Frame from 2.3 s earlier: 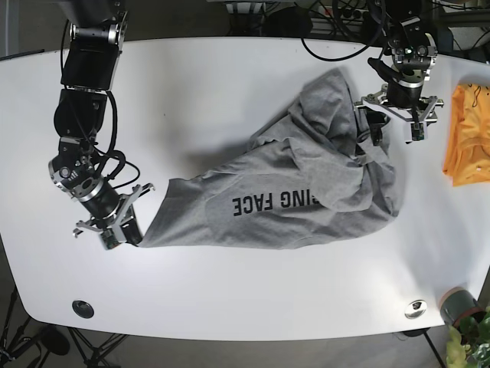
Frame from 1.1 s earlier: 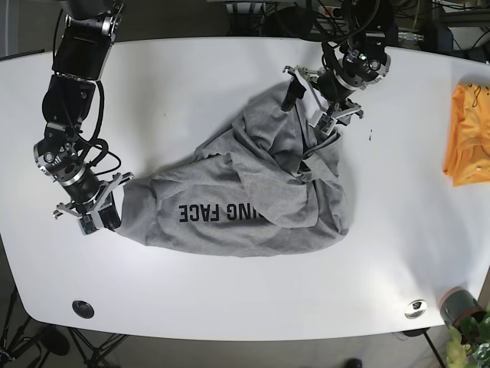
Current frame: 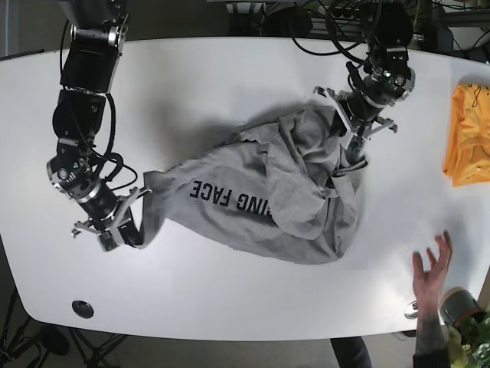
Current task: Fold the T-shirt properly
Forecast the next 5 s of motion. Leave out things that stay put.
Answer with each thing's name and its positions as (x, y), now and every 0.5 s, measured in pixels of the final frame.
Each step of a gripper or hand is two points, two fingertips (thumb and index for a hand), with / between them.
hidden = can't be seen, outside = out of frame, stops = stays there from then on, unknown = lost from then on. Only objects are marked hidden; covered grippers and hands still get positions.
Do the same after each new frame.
grey printed T-shirt: (272, 188) (283, 222) (269, 279) (253, 305) (243, 271) (251, 233) (263, 193) (270, 162) (277, 143) (282, 140) (282, 140)
folded orange T-shirt: (470, 135) (470, 135) (475, 212) hidden hidden hidden hidden hidden hidden hidden hidden
human hand: (416, 253)/(429, 249) (440, 175)/(452, 161) (453, 238)/(467, 222) outside outside outside outside outside outside outside outside
robot's left gripper: (338, 144)/(337, 143) (390, 215)/(389, 214) (402, 299)/(401, 298) (405, 346)/(403, 346) (390, 301)/(389, 301) (375, 217)/(374, 216) (386, 160)/(385, 159) (398, 124)/(397, 124) (413, 108)/(412, 108) (411, 113)/(409, 113) (423, 117)/(400, 113)
robot's right gripper: (136, 244)/(135, 245) (134, 288)/(133, 288) (105, 337)/(104, 338) (73, 366)/(72, 366) (66, 315)/(65, 315) (81, 233)/(80, 233) (93, 171)/(93, 171) (96, 140)/(96, 140) (95, 125)/(94, 125) (110, 123)/(85, 128) (133, 143)/(105, 150)

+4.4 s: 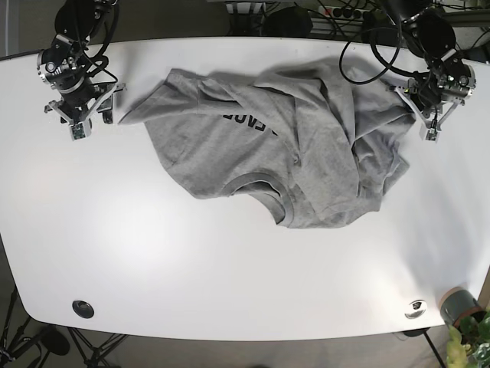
grey printed T-shirt: (282, 140) (282, 140) (282, 140) (282, 140) (282, 140) (282, 140) (282, 140) (282, 140) (280, 141) (278, 142) (263, 150)
robot's left gripper: (411, 113)/(410, 113) (417, 115)/(404, 112) (437, 134)/(411, 128) (460, 134)/(435, 131) (468, 122)/(442, 120) (468, 118)/(442, 117) (468, 118)/(442, 116) (468, 118)/(442, 116) (468, 118)/(442, 116) (463, 112)/(438, 110) (458, 140)/(433, 138)
robot's right gripper: (108, 123)/(89, 126) (125, 140)/(97, 146) (159, 160)/(131, 172) (198, 197)/(172, 213) (240, 226)/(216, 239) (270, 213)/(248, 221) (286, 204)/(263, 214) (288, 202)/(265, 211) (288, 200)/(265, 209) (277, 197)/(276, 198) (232, 221)/(230, 222)

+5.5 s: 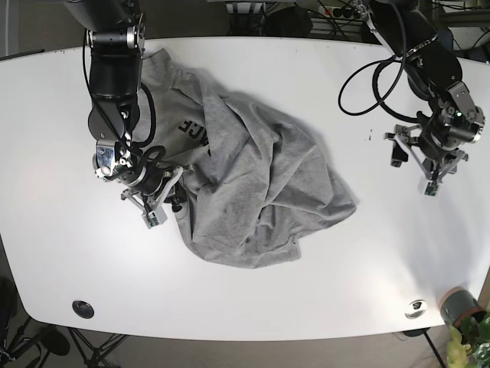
grey printed T-shirt: (228, 165) (216, 160) (208, 157) (208, 157) (208, 157) (208, 157) (204, 161) (185, 181) (165, 201) (166, 224) (198, 250)
robot's left gripper: (422, 173)/(396, 167) (382, 202)/(355, 193) (386, 198)/(358, 194) (384, 192)/(357, 187) (384, 192)/(357, 186) (375, 207)/(349, 203) (343, 213)/(320, 211) (328, 213)/(307, 212) (327, 205)/(306, 203) (330, 201)/(305, 193) (342, 198)/(316, 189)
robot's right gripper: (182, 197)/(180, 198) (156, 188)/(154, 188) (156, 204)/(129, 209) (147, 216)/(121, 216) (169, 210)/(144, 209) (160, 206)/(158, 206) (158, 208)/(156, 208) (151, 223)/(150, 223) (133, 267)/(132, 268) (177, 315)/(175, 317) (187, 358)/(185, 360)

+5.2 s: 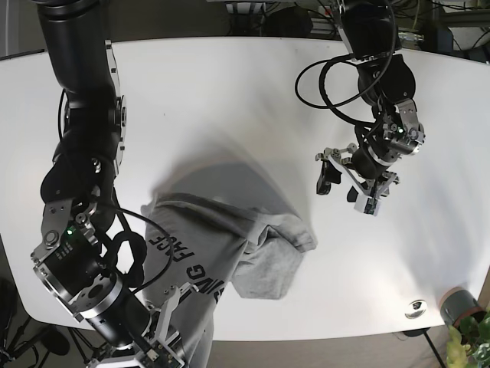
grey printed T-shirt: (211, 261) (184, 280) (188, 268) (189, 272) (191, 275) (189, 276) (185, 276) (186, 276) (200, 261) (222, 280) (249, 305)
robot's left gripper: (349, 202)/(323, 195) (358, 225)/(330, 219) (318, 214)/(291, 197) (314, 221)/(289, 208) (291, 216)/(267, 210) (266, 227)/(243, 226) (260, 228)/(238, 230) (255, 223)/(253, 223) (320, 227)/(319, 227) (377, 248)/(376, 248) (457, 295)/(455, 296)

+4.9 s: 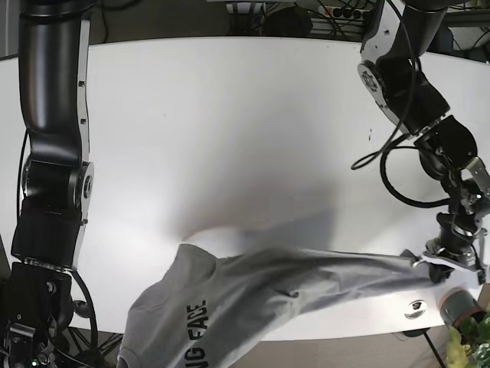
grey printed T-shirt: (241, 303) (292, 322) (284, 287) (285, 240) (289, 202) (293, 179) (291, 165) (287, 155) stops
robot's left gripper: (438, 284)/(436, 285) outside outside (481, 216)/(480, 216) (473, 152)/(472, 152) (467, 124)/(465, 124) (467, 108)/(466, 109) (475, 112)/(453, 116) (473, 126)/(447, 122) (453, 207)/(426, 205) (419, 235)/(394, 235)
robot's right gripper: outside outside outside (110, 293)/(108, 293) (107, 222)/(105, 223) (115, 176)/(113, 176) (118, 148)/(116, 148) (126, 139)/(125, 139) (127, 139)/(125, 140) (127, 144)/(125, 145) (126, 144)/(124, 145)

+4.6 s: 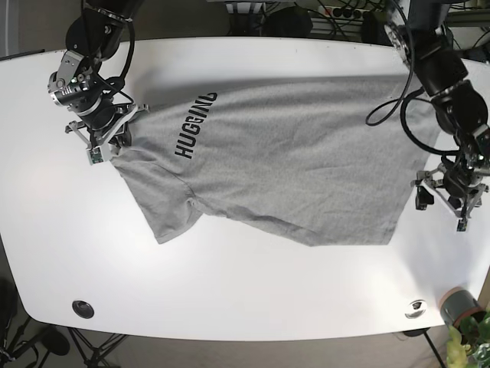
grey printed T-shirt: (287, 155) (287, 155) (287, 155) (287, 155) (287, 155) (292, 158) (290, 170) (285, 207) (278, 267) (260, 323) (260, 295)
robot's left gripper: (448, 215)/(421, 214) (415, 235)/(391, 236) (411, 234)/(387, 235) (406, 224)/(383, 227) (378, 227)/(356, 227) (376, 220)/(374, 220) (399, 236)/(397, 236) (410, 273)/(408, 273) (434, 338)/(431, 338) outside (442, 336)/(440, 335)
robot's right gripper: (126, 144)/(125, 145) (126, 145)/(125, 145) (126, 147)/(124, 147) (126, 148)/(124, 148) (127, 148)/(125, 149) (128, 157)/(127, 157) (115, 197)/(113, 197) (95, 250)/(93, 250) (88, 329)/(86, 329) outside (83, 335)/(81, 336)

